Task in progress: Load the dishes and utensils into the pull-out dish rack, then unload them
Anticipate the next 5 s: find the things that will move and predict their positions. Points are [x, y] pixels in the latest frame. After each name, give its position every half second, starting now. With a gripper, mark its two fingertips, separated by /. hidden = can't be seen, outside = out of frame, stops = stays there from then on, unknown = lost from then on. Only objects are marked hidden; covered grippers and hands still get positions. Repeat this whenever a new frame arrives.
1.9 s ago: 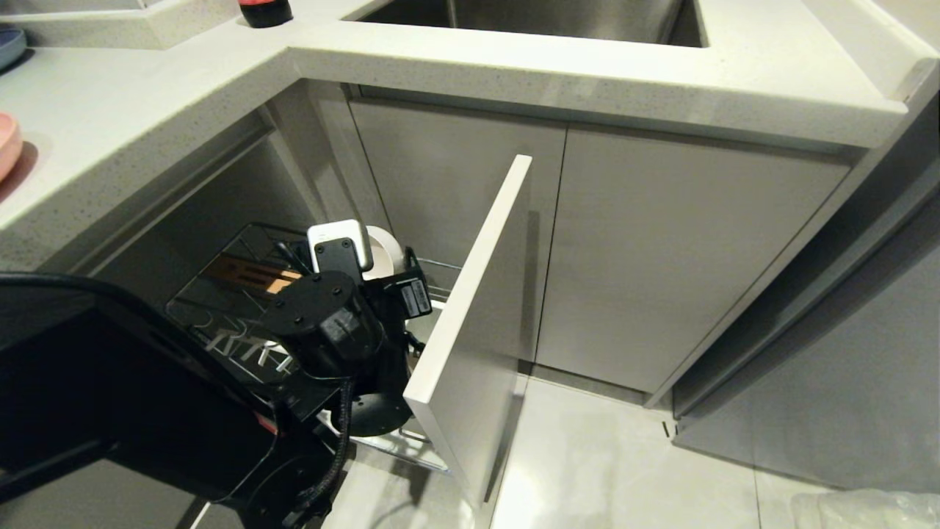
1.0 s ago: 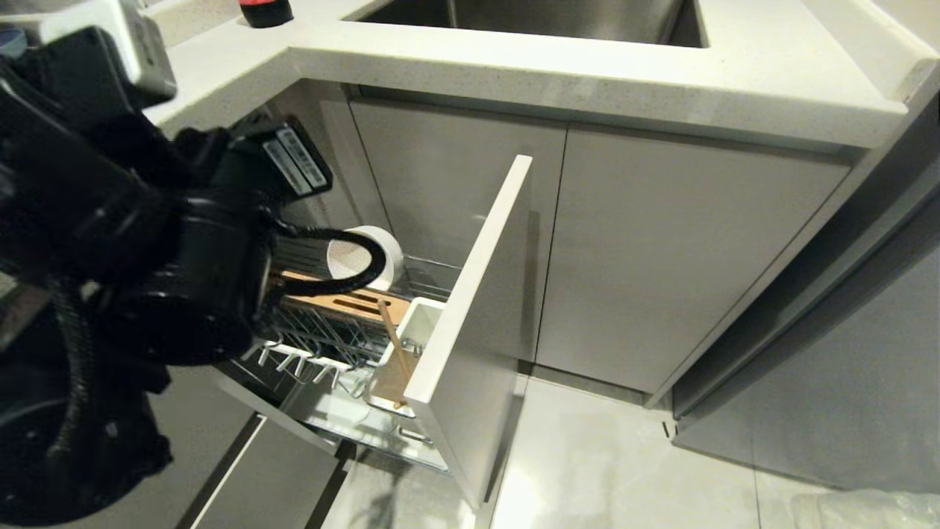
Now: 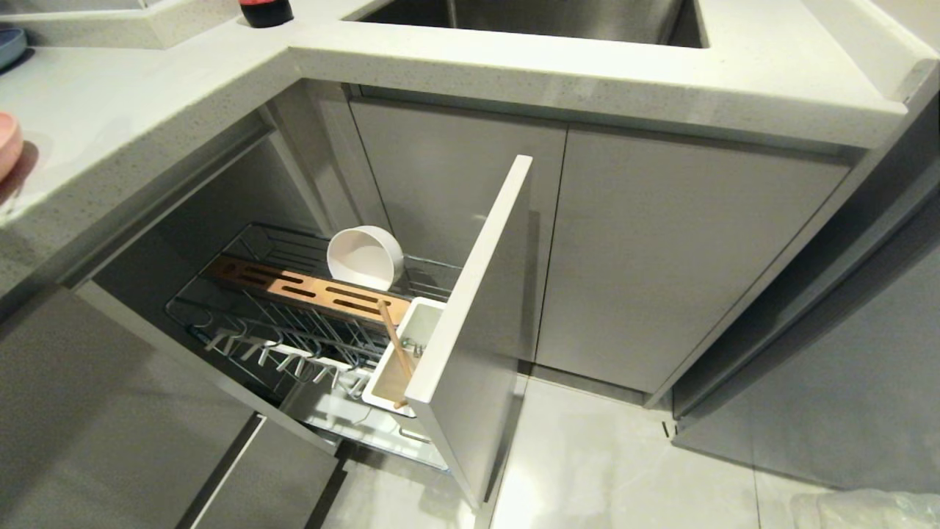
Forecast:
robot's left gripper: outside outside outside outside outside outside outside outside outside/[1, 146] outside outside

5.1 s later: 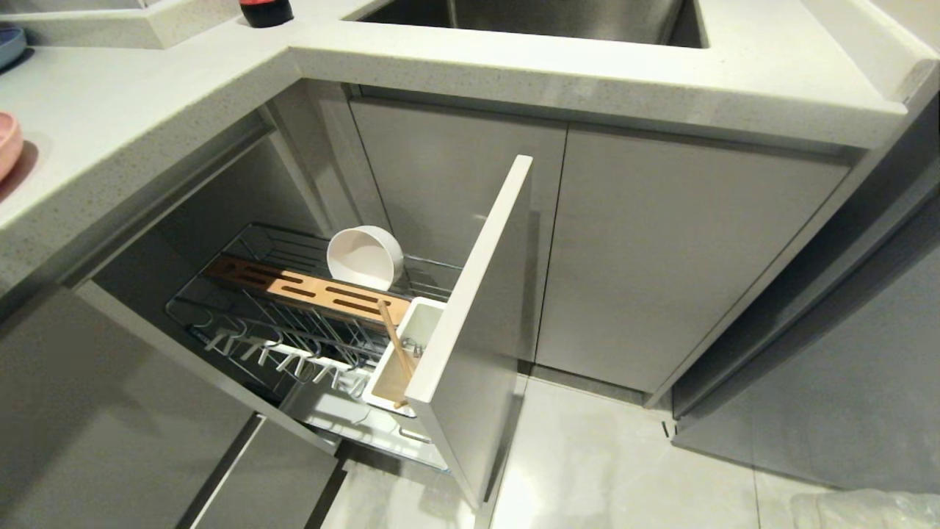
wooden chopstick: hidden hidden hidden hidden hidden [151, 156] [289, 189] [320, 222] [351, 255] [375, 279] [385, 288]
robot's left gripper: outside outside outside outside outside [167, 38]/[175, 38] [306, 126]/[312, 126] [358, 179]/[363, 179] [372, 211]/[376, 211] [372, 224]/[376, 224] [378, 224]/[382, 224]

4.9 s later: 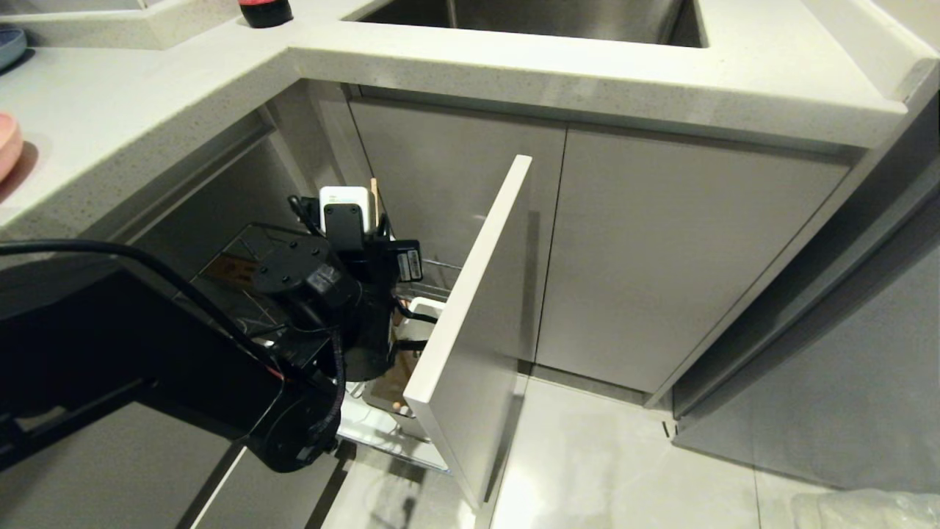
wooden chopstick: [383, 287] [390, 292] [393, 299] [394, 304] [393, 308] [391, 310] hidden hidden [417, 334] stops
robot's left gripper: [376, 224]/[380, 224] [383, 225]/[387, 225] [388, 235]/[392, 234] [388, 245]/[392, 244] [387, 250]/[391, 250] [384, 256]/[388, 255] [384, 259]/[388, 258] [364, 256]/[404, 252] [344, 239]/[409, 233] [325, 172]/[382, 166] [365, 148]/[366, 148]

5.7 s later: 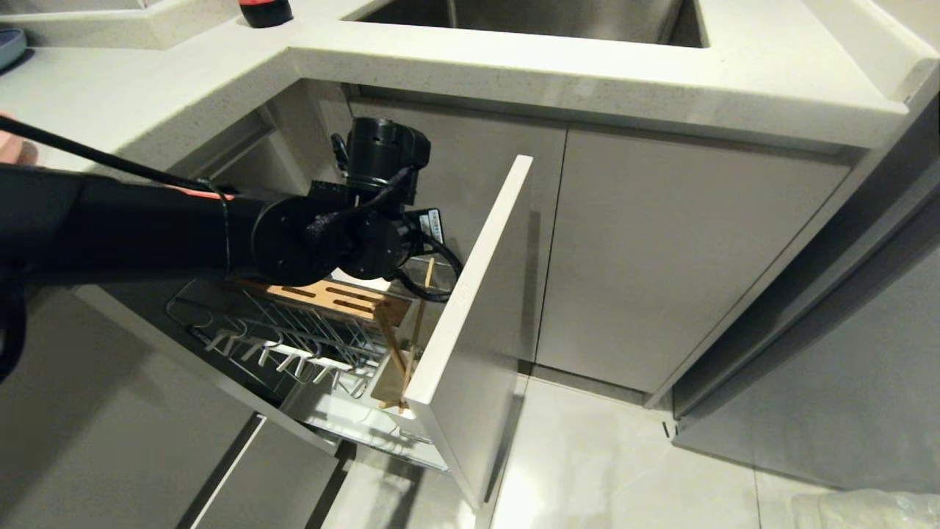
wooden chopstick: [417, 334] [417, 334] [417, 334] [417, 334] [417, 334] [419, 330] [420, 324] [418, 312] [410, 289] [390, 265] [341, 227]
robot's left gripper: [403, 236]/[404, 236] [401, 250]/[426, 246] [393, 270]/[444, 262] [394, 273]/[453, 266] [395, 275]/[457, 269] [410, 273]/[441, 270] [424, 271]/[426, 271] [419, 259]/[421, 259] [406, 236]/[408, 235] [388, 210]/[390, 210] [342, 160]/[344, 160]

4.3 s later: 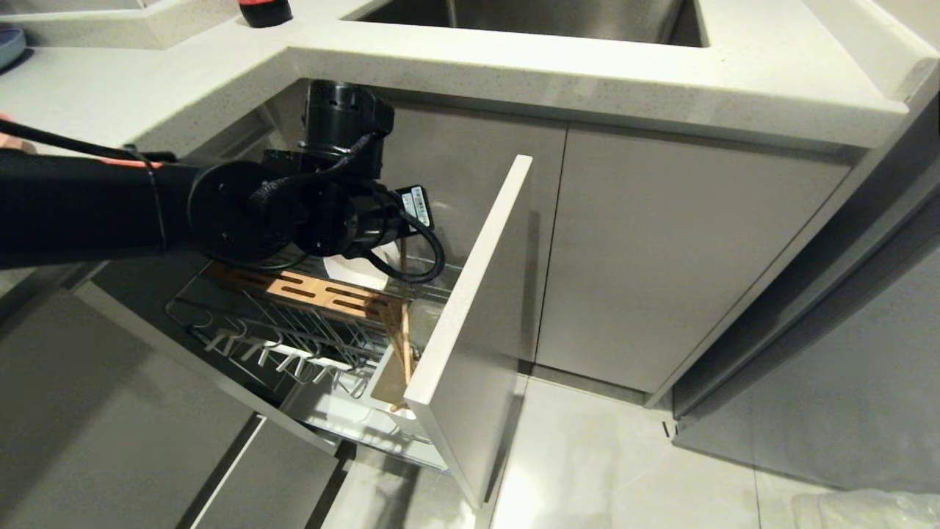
wooden chopstick: [405, 278] [372, 250] [302, 203] [258, 187] [287, 218] [351, 253] [384, 282] [395, 305] [396, 317] [397, 321] [404, 321]
robot's left gripper: [398, 223]/[400, 223] [367, 190]/[370, 190] [292, 106]/[294, 106] [209, 62]/[212, 61] [258, 120]/[261, 120] [332, 166]/[335, 166] [369, 201]/[372, 201] [388, 237]/[391, 237] [387, 255]/[390, 255] stops

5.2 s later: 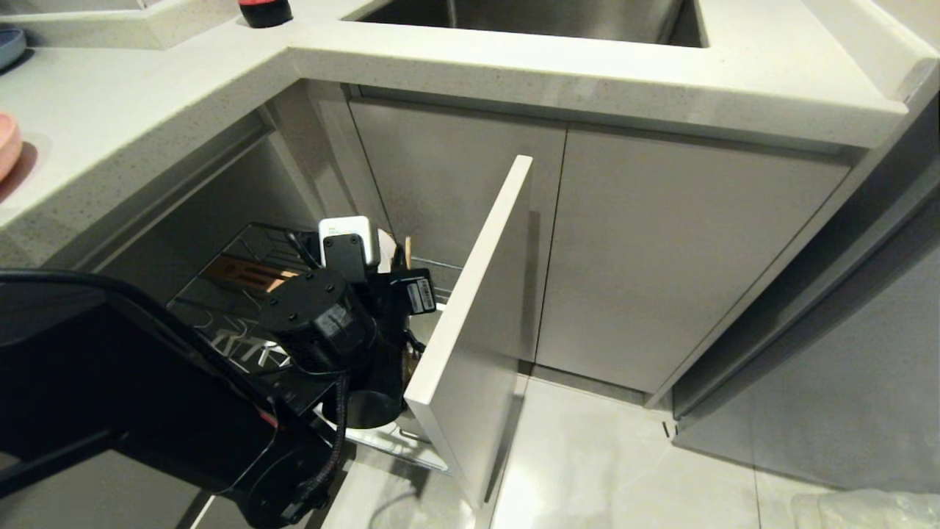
robot's left gripper: [378, 257]/[396, 255] [352, 247]/[412, 242] [302, 171]/[371, 163] [267, 46]/[269, 46] outside outside outside outside outside outside outside

